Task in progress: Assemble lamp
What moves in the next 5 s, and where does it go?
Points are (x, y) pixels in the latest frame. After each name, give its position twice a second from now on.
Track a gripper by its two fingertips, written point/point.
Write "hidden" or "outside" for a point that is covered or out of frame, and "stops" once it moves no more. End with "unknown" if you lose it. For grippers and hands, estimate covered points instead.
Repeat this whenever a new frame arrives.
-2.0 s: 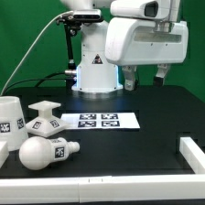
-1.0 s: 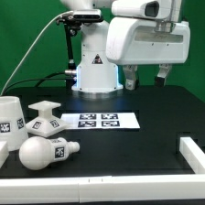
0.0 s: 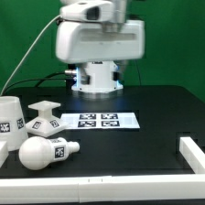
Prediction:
white square lamp base: (46, 120) (46, 120) (46, 120) (46, 120) (46, 120) (46, 120) (46, 120) (48, 120) (50, 118) (87, 105) (106, 111)
gripper: (89, 84)/(115, 81) (74, 83)/(100, 79) (49, 89)/(74, 85) (43, 94)/(68, 89) (36, 103)/(61, 97) (36, 107)/(61, 100) (36, 110)/(60, 102) (37, 109)/(58, 103) (39, 108)/(57, 103) (63, 94)/(86, 91) (103, 93)/(130, 92)

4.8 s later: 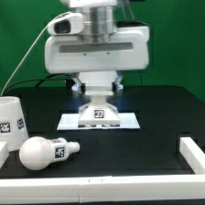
white square lamp base: (99, 108) (116, 117) (132, 126) (148, 136) (160, 149) (172, 161) (174, 164) stops
gripper: (88, 92)/(114, 91) (103, 94)/(129, 93) (113, 103)/(140, 102) (130, 116)/(160, 114) (136, 126)/(167, 124) (156, 143)/(188, 141) (159, 147)/(191, 145) (147, 137)/(190, 134) (109, 107)/(153, 105) (107, 108)/(151, 106) (77, 114)/(114, 115)

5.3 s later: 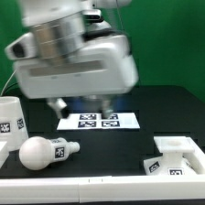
white lamp bulb: (47, 152) (47, 152) (47, 152) (47, 152) (47, 152) (47, 152) (47, 152) (49, 153) (53, 150) (78, 128) (103, 106)
gripper: (75, 115)/(112, 115) (28, 123)/(56, 124) (17, 128)/(44, 129) (13, 130)/(37, 131) (12, 139)/(33, 145) (14, 141)/(33, 149) (22, 152)/(40, 161) (28, 154)/(46, 163) (31, 153)/(47, 161) (70, 108)/(94, 110) (76, 107)/(104, 107)

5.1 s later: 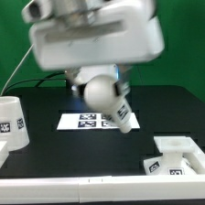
white square lamp base: (174, 165) (174, 165) (174, 165) (174, 165) (174, 165) (174, 165) (174, 165) (174, 164) (169, 163) (162, 163) (162, 163)
white lamp bulb: (108, 102) (143, 101) (181, 86) (174, 91) (179, 94) (184, 97) (182, 102) (177, 106) (174, 111) (167, 116) (167, 118)
gripper: (86, 97)/(116, 96) (123, 89)/(159, 87) (160, 72)/(198, 65) (157, 76)/(194, 72) (151, 72)/(188, 72) (173, 80)/outside (169, 81)/(203, 83) (163, 86)/(198, 89) (160, 92)/(194, 96) (154, 96)/(193, 100) (146, 91)/(189, 95)

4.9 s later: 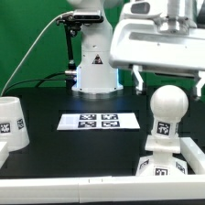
white square lamp base: (162, 163) (162, 163) (162, 163) (162, 163) (162, 163) (162, 163) (162, 163) (160, 163) (170, 166) (175, 166) (175, 166)
white lamp bulb: (167, 118) (167, 118) (167, 118) (166, 118) (165, 118) (165, 117) (165, 117) (162, 118) (168, 120) (172, 121) (177, 121)
gripper: (151, 95)/(194, 100) (136, 82)/(182, 84) (152, 76)/(197, 75) (139, 82)/(183, 80) (140, 97)/(184, 97) (142, 108)/(185, 109) (147, 108)/(186, 110) (148, 108)/(183, 110) (151, 110)/(181, 114) (161, 111)/(175, 115) (155, 107)/(179, 112)

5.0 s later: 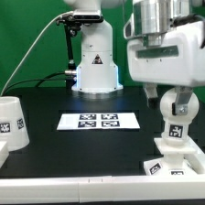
white lamp bulb: (177, 121) (176, 120) (174, 121) (171, 120) (170, 120) (169, 119) (173, 121) stops
gripper: (155, 107)/(179, 112) (148, 102)/(188, 104) (155, 105)/(199, 105) (150, 106)/(185, 106) (150, 105)/(185, 108) (158, 103)/(179, 110) (163, 103)/(180, 111) (156, 102)/(194, 108) (152, 110)/(196, 114) (155, 112)/(194, 114) (157, 110)/(191, 116)

